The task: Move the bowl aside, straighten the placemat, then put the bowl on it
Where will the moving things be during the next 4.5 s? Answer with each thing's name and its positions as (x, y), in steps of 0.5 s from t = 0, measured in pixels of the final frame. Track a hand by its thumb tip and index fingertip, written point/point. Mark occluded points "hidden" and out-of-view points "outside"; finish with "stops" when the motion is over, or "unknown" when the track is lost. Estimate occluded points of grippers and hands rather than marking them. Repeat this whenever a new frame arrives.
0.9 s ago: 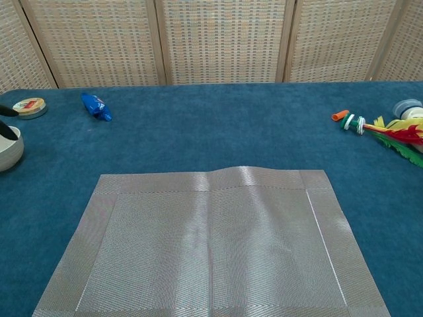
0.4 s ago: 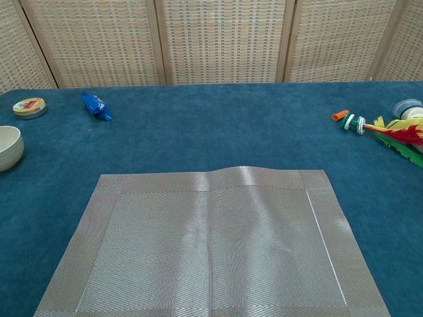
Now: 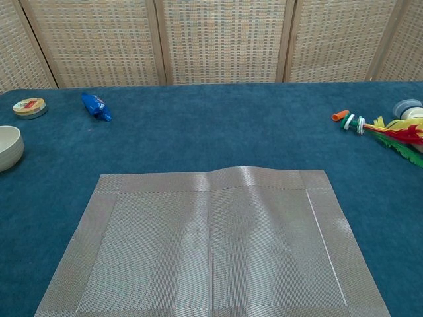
cream bowl: (3, 149) (4, 148) (9, 146) (20, 141) (43, 132) (101, 141) (163, 169) (202, 197) (212, 216) (200, 221)
silver five-fingered robot hand: outside outside (0, 158)/(0, 145) (0, 154)/(1, 139) (16, 143)/(21, 129) (70, 153)/(78, 141) (130, 181)/(138, 170) (167, 210)/(176, 200) (167, 225)/(188, 202) (141, 223)/(178, 176)

